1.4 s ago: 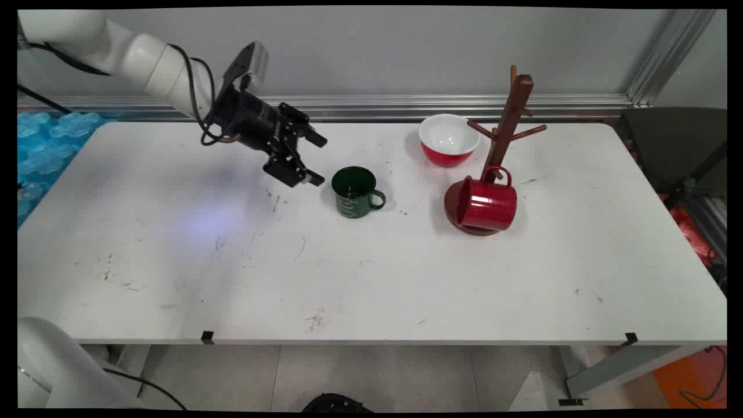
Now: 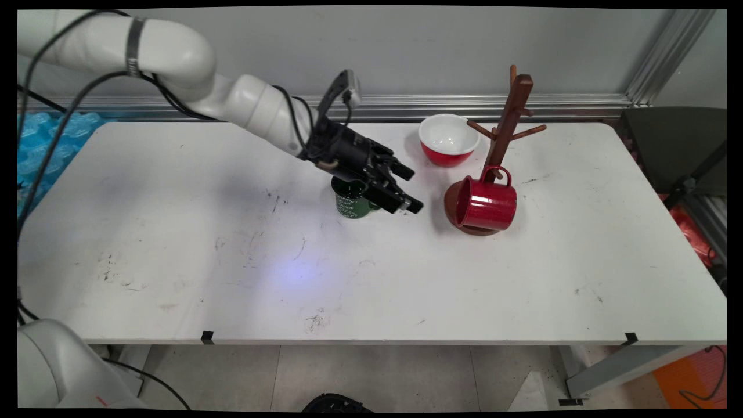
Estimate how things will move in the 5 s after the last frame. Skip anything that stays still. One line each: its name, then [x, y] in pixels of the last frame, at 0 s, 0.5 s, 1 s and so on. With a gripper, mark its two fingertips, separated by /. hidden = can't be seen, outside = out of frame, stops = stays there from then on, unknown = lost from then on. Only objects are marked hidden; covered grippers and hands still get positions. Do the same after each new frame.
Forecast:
robot gripper: [420, 209]/[412, 176] [446, 216]/[436, 184] [459, 224]/[449, 190] [469, 227]/[458, 193] [478, 230]/[467, 195] [485, 228]/[474, 200] [486, 220]/[480, 207] [486, 216]/[482, 210] [488, 217]/[483, 210] [488, 220]/[484, 213] [484, 224]/[480, 217]

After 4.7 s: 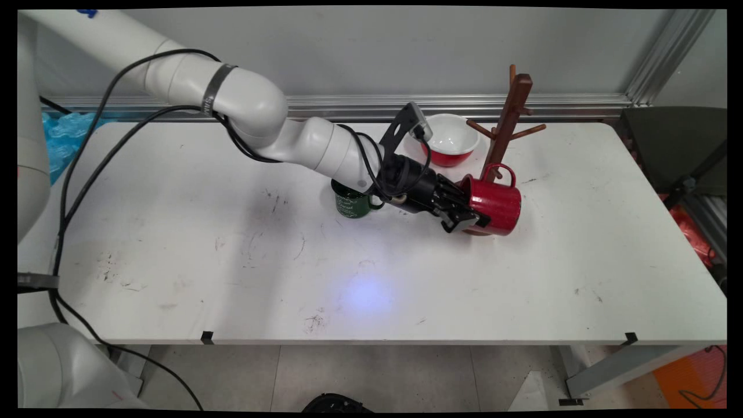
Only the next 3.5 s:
red mug: [491, 204] [481, 206] [450, 197] [413, 183] [378, 185] [353, 194] [341, 208] [337, 215]
robot gripper: [489, 222]/[484, 215] [476, 223]/[472, 216] [443, 215]/[442, 208] [403, 202]/[403, 195] [365, 203]/[366, 196] [336, 212]/[340, 205] [324, 225]/[329, 218] [319, 231]/[325, 224]

